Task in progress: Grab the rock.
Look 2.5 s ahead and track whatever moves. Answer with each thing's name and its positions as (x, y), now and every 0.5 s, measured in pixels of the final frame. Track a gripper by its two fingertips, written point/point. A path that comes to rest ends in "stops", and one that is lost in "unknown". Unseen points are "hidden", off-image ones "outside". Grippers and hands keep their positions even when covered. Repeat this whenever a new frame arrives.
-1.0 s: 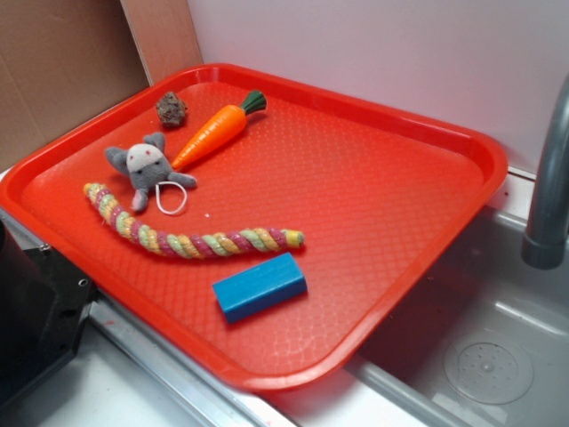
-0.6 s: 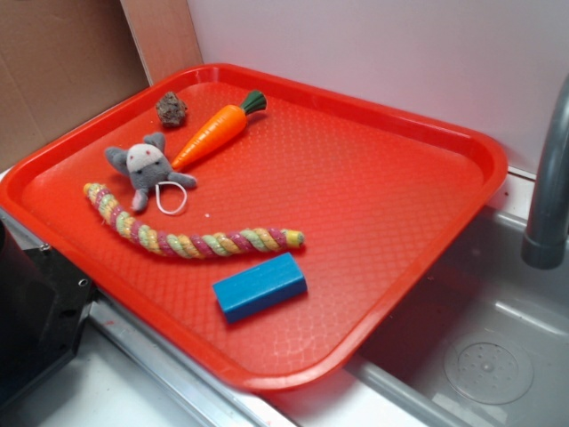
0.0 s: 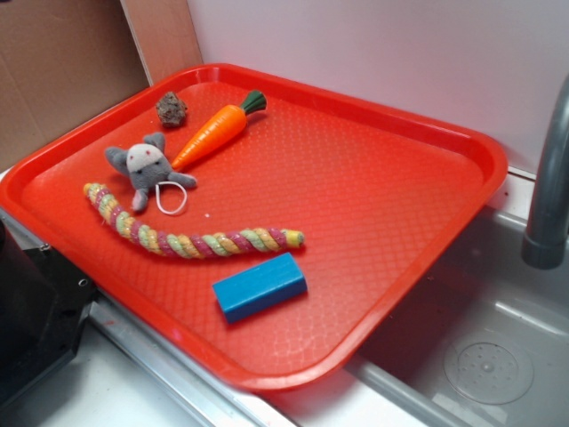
robot's right gripper: (13, 2)/outside (63, 26)/(131, 6) (98, 59)/(159, 38) (123, 100)/(178, 82) (144, 116)/(196, 99) (152, 111)/(185, 99)

